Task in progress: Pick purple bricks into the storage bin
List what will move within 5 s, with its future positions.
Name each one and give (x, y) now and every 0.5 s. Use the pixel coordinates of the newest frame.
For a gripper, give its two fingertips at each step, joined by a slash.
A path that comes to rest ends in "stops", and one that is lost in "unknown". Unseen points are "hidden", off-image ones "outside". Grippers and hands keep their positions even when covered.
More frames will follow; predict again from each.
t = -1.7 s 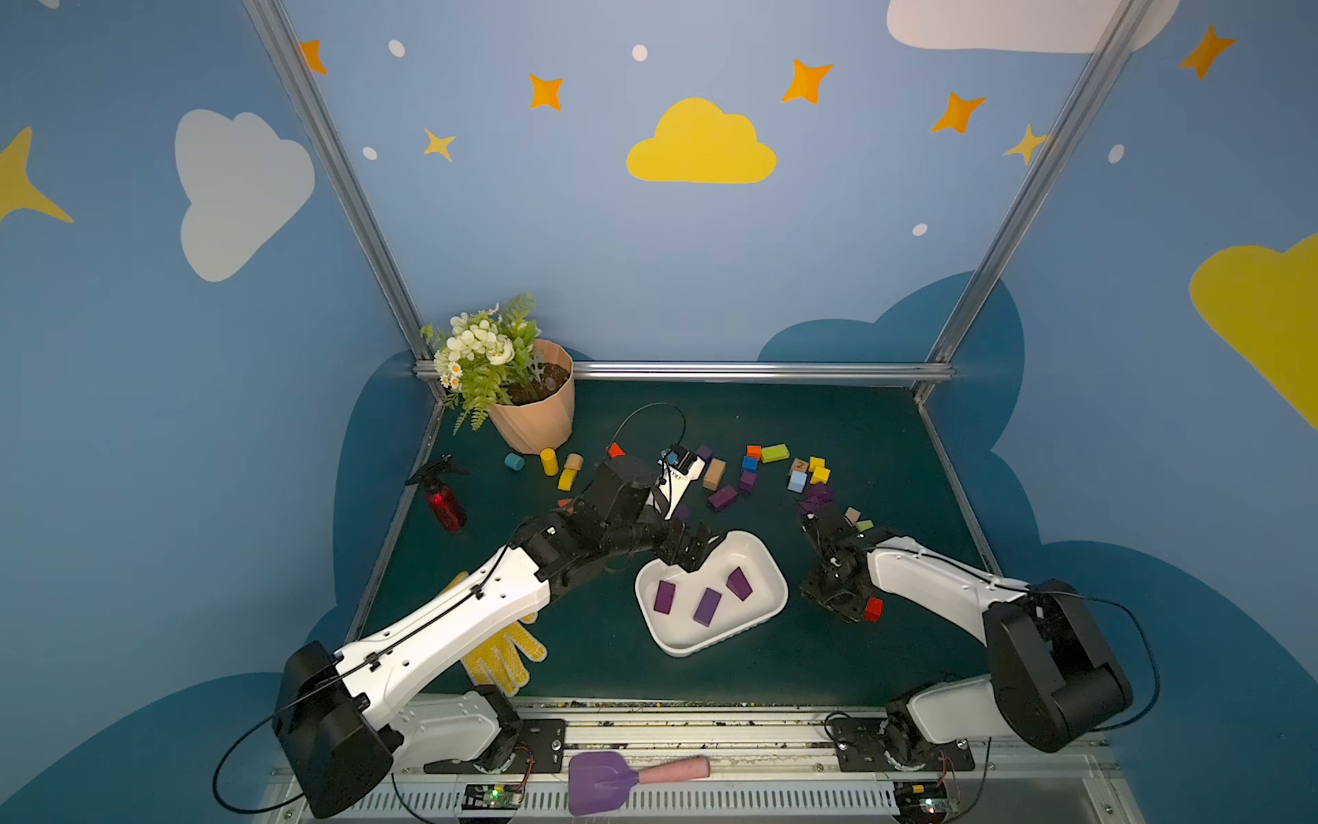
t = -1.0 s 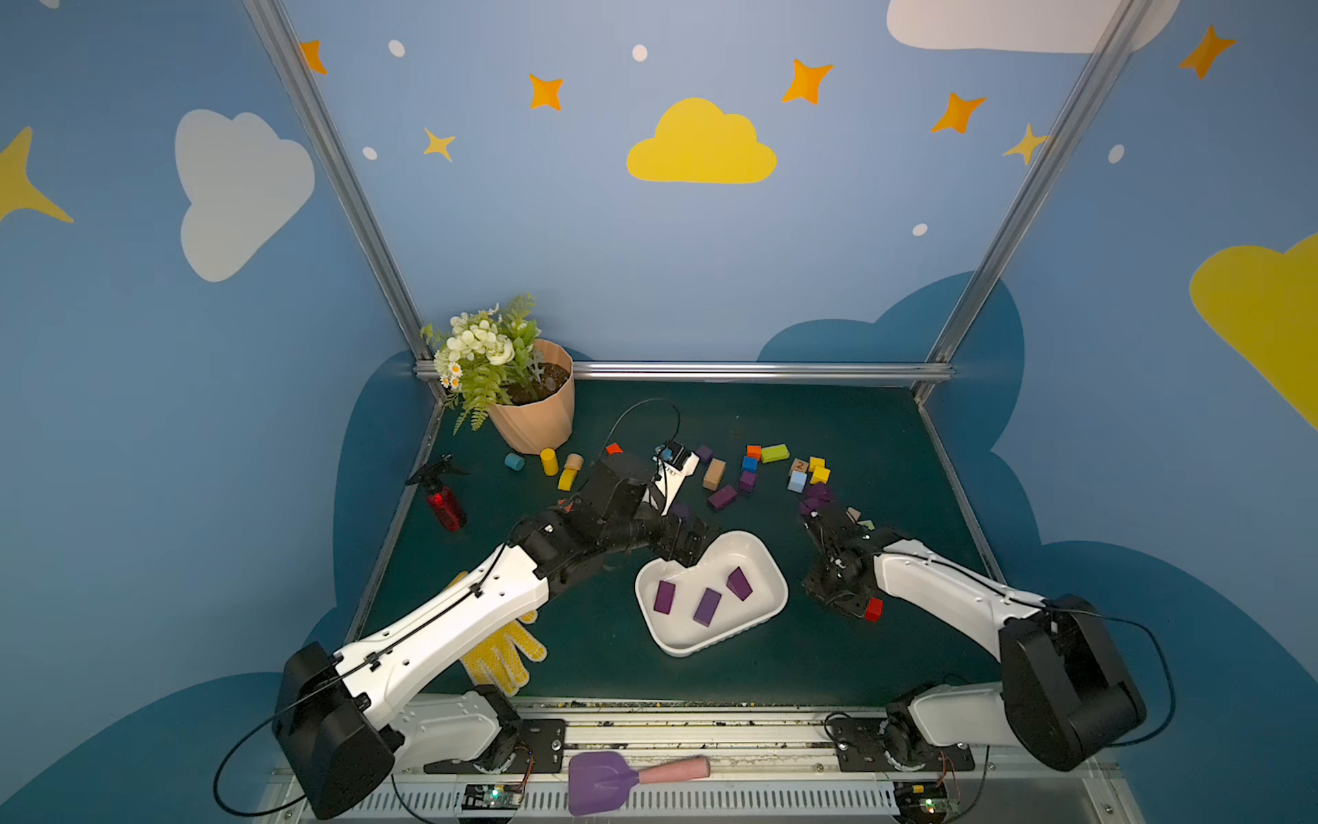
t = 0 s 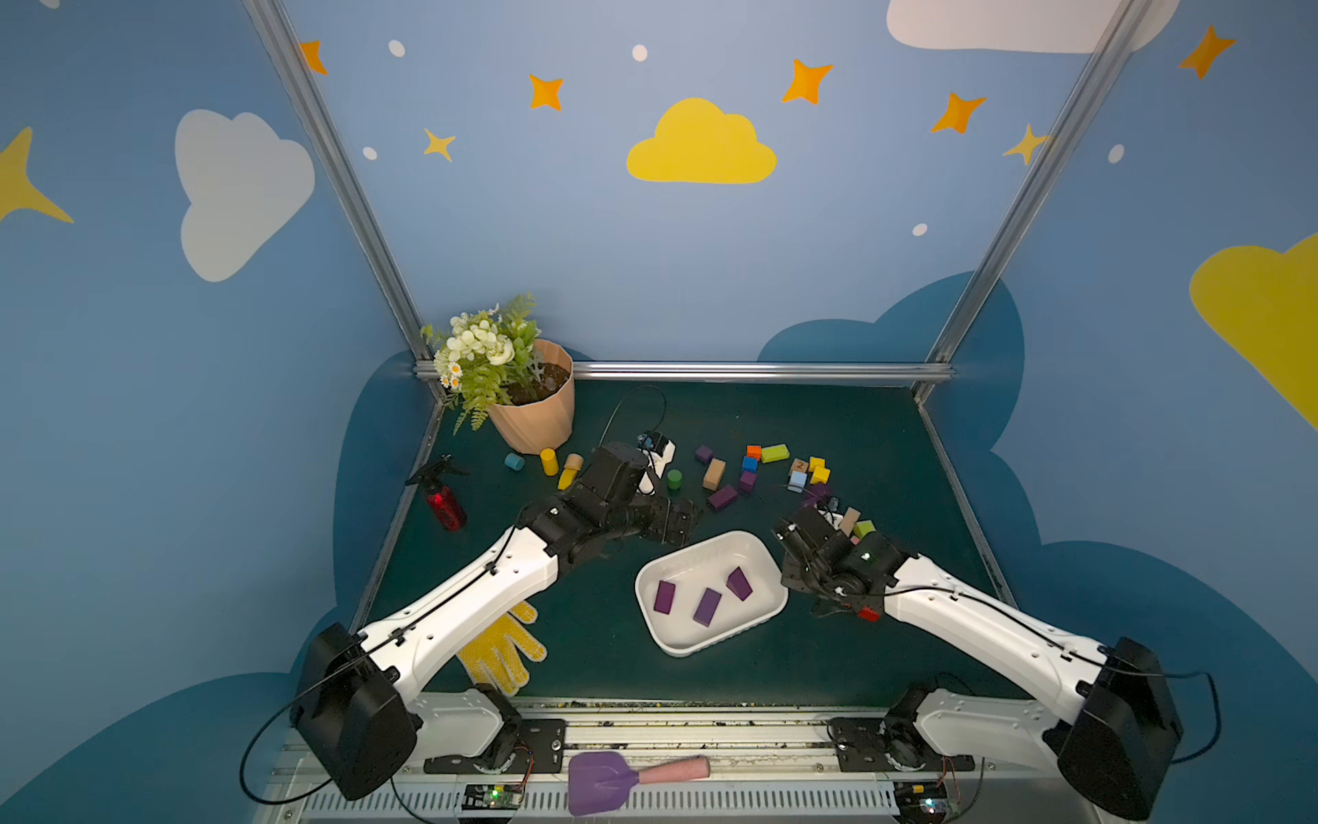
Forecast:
left gripper: (682, 546)/(694, 511) (671, 530)/(679, 493) (659, 514)/(664, 476) (653, 505)/(655, 466) (654, 505)/(656, 467) (656, 506)/(658, 469) (662, 512)/(666, 473) (672, 522)/(679, 483) (684, 534)/(694, 494) stops
right gripper: (785, 579)/(803, 591) (754, 581)/(772, 590) (723, 584)/(741, 590) (703, 585)/(724, 590) (700, 586)/(727, 592) (710, 584)/(740, 592) (767, 571)/(793, 586) (806, 569)/(832, 587) (840, 571)/(867, 589) (831, 561)/(856, 582) (809, 557)/(834, 576)

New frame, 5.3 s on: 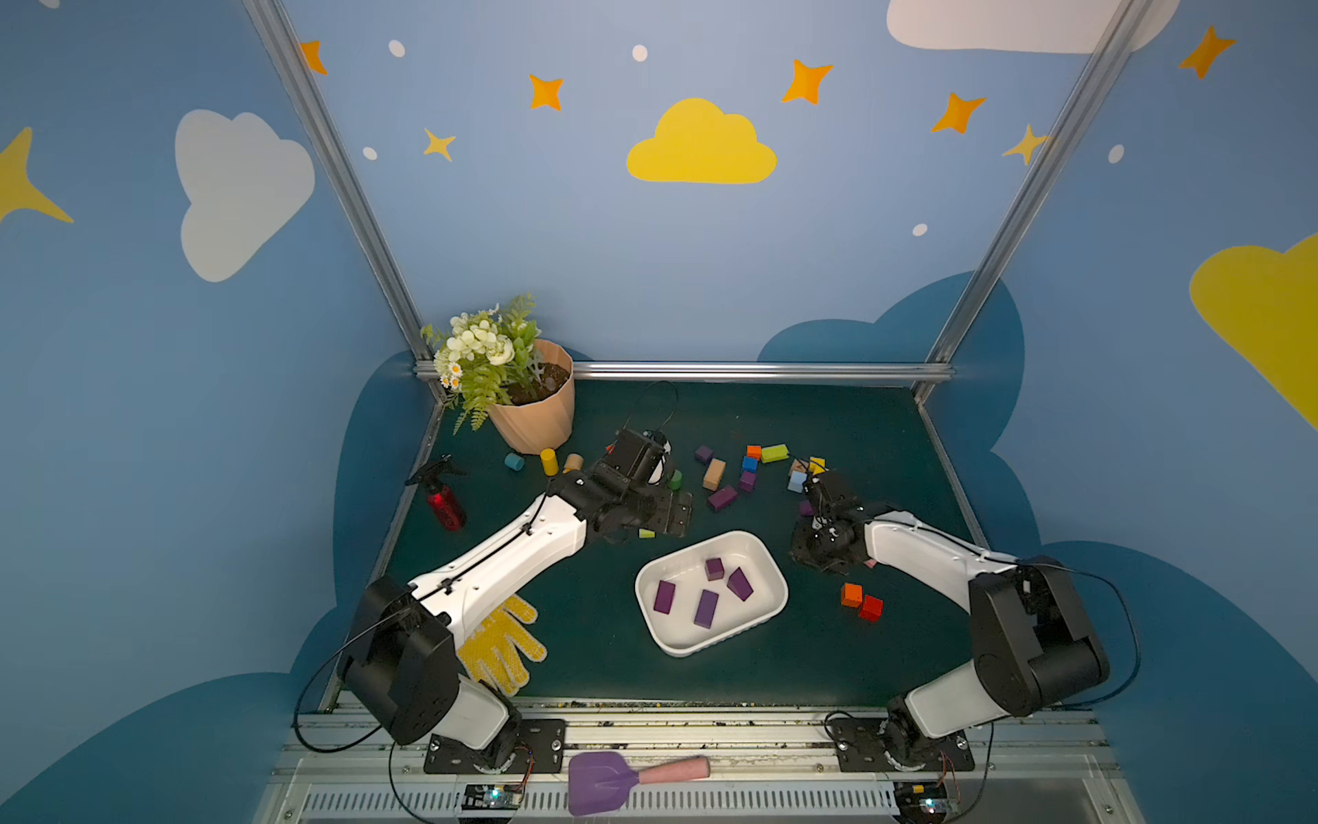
left gripper: (684, 536)/(694, 494) (688, 542)/(702, 504) (706, 573)/(729, 542) (708, 576)/(733, 545) (708, 577)/(733, 546) (708, 577)/(732, 546) (707, 575)/(729, 544) (699, 559)/(717, 526) (690, 540)/(702, 503) (686, 534)/(696, 496) (682, 527)/(690, 490)
right gripper: (795, 554)/(820, 573) (817, 551)/(844, 566) (824, 550)/(853, 566) (817, 555)/(847, 570) (812, 556)/(843, 567) (811, 555)/(836, 562) (810, 552)/(831, 559) (802, 550)/(823, 556) (793, 548)/(813, 554) (776, 561)/(797, 564) (759, 574)/(781, 573)

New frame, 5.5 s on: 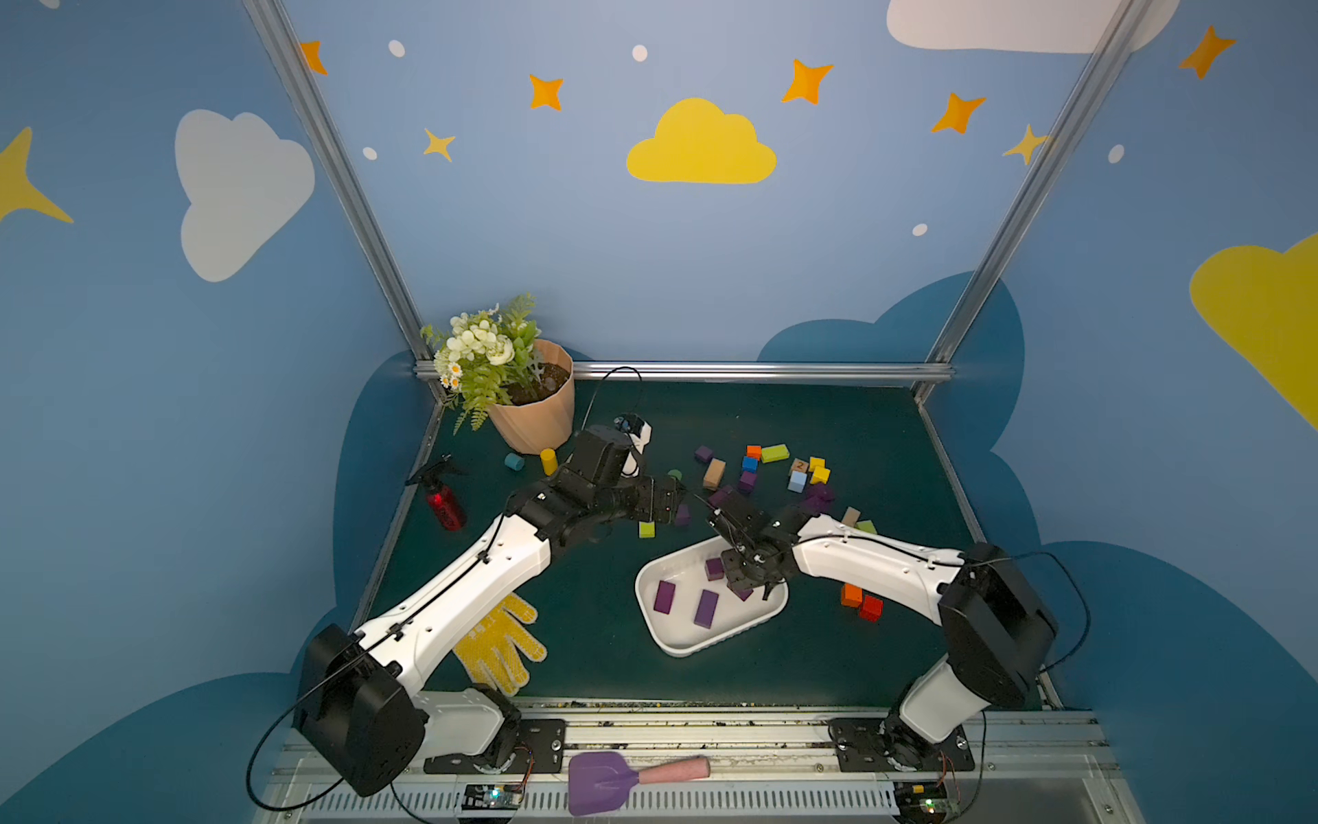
purple rectangular brick: (813, 507) (813, 507) hidden hidden (813, 507) (813, 507) (813, 507) (811, 508) (806, 515) (797, 530) (793, 536)
left gripper: (678, 521)/(684, 484) (674, 519)/(679, 482) (672, 519)/(676, 482) (674, 525)/(680, 487) (688, 546)/(700, 513) stops
right gripper: (741, 587)/(764, 583) (736, 585)/(766, 583) (732, 575)/(764, 576) (763, 549)/(793, 556) (818, 521)/(844, 534) (810, 505)/(837, 516) (803, 499)/(831, 509) (800, 500)/(827, 510) (795, 507)/(822, 517) (786, 525)/(813, 532) (787, 529)/(814, 540)

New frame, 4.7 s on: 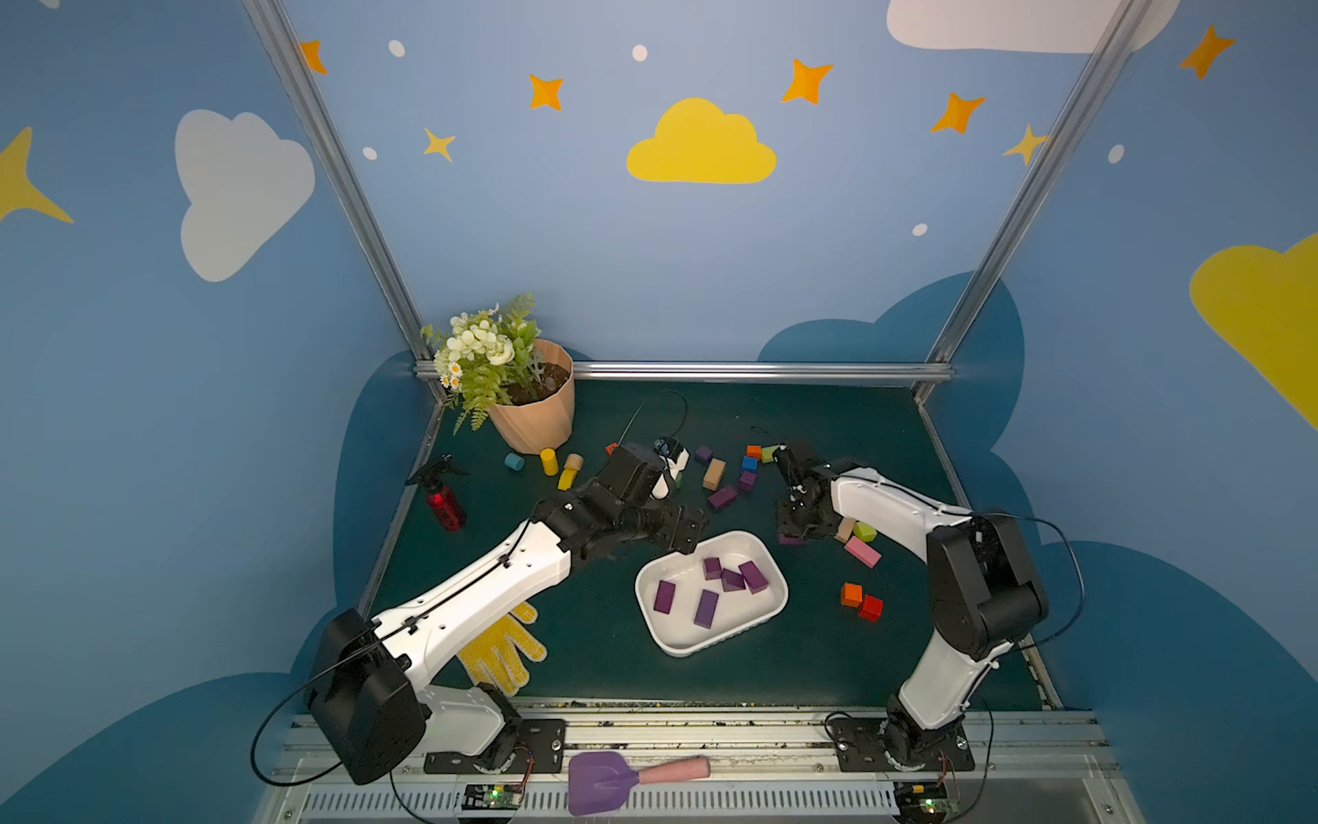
purple rectangular brick: (793, 536) (793, 536) (793, 536) (793, 536) (793, 536) (792, 536) (789, 534) (784, 527) (785, 518) stops
right gripper: (783, 531)/(809, 538) (790, 527)/(816, 542) (796, 526)/(822, 549) (793, 526)/(815, 552) (786, 524)/(802, 548) (783, 525)/(795, 545) (781, 525)/(793, 541) (777, 516)/(792, 533) (776, 509)/(794, 522) (776, 504)/(797, 514) (772, 501)/(792, 510)

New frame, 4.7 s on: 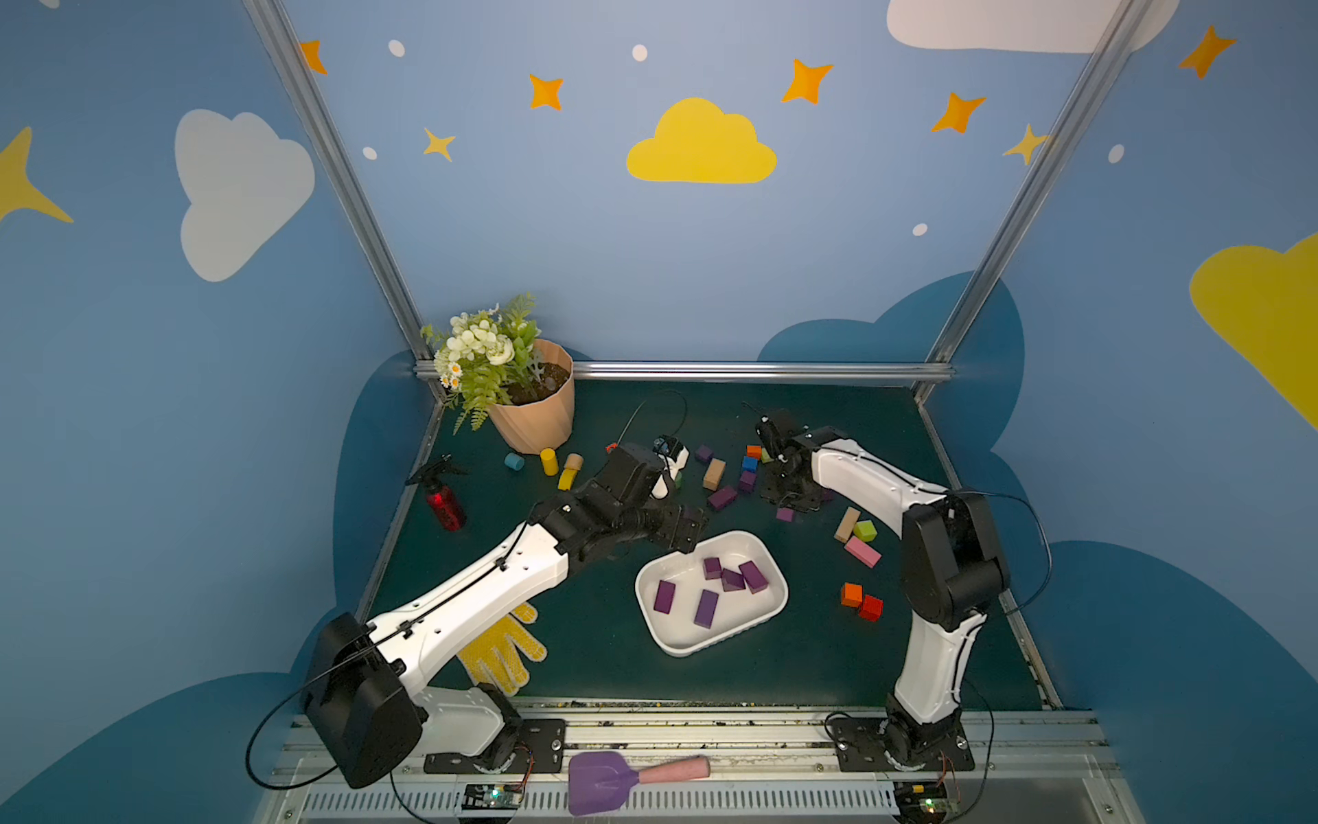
purple rectangular brick: (787, 511) (779, 506) (755, 522) hidden hidden hidden (684, 591) stops
left gripper: (690, 552)/(704, 519) (683, 537)/(693, 501) (667, 524)/(674, 486) (644, 509)/(648, 470) (626, 499)/(628, 459) (622, 499)/(624, 459) (622, 502)/(626, 463) (627, 506)/(629, 467) (631, 508)/(633, 469) (636, 503)/(638, 463) (650, 509)/(653, 470)
right gripper: (776, 503)/(797, 513) (768, 499)/(789, 508) (745, 521)/(765, 527) (716, 551)/(736, 555) (689, 579)/(710, 582) (674, 594)/(695, 593) (672, 595)/(696, 593) (670, 597)/(698, 595) (675, 600)/(704, 603) (700, 573)/(729, 579) (763, 512)/(791, 525)

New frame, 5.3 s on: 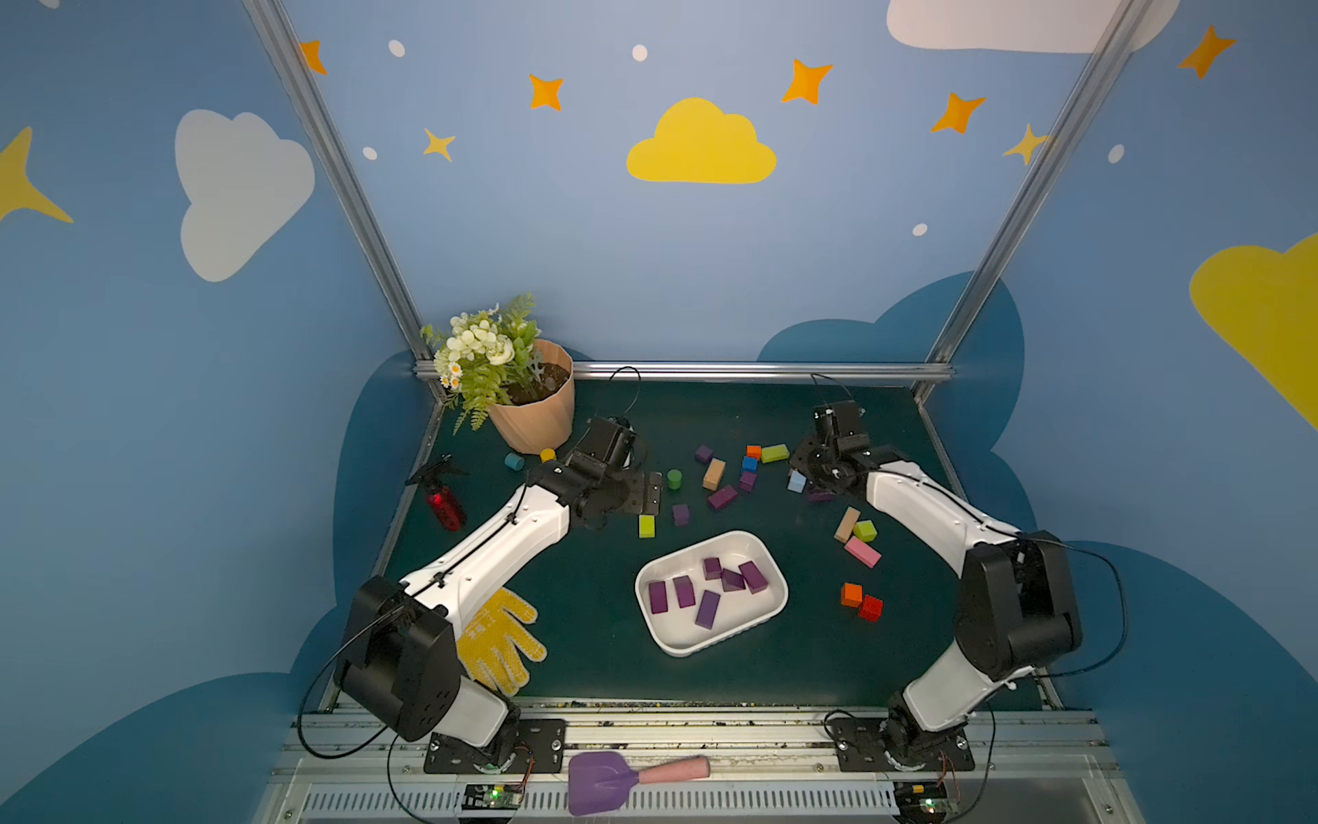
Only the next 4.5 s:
dark purple brick: (818, 494) (818, 494) (818, 494) (818, 494) (818, 494) (818, 494) (818, 494) (815, 513) (813, 528) (810, 529)
left gripper: (659, 513)/(661, 474) (676, 525)/(682, 486) (681, 531)/(689, 492) stops
right gripper: (801, 476)/(828, 492) (816, 461)/(843, 479) (816, 464)/(843, 483) (814, 472)/(841, 491) (810, 477)/(837, 494) (809, 480)/(835, 495) (809, 482)/(834, 496) (807, 500)/(833, 513) stops

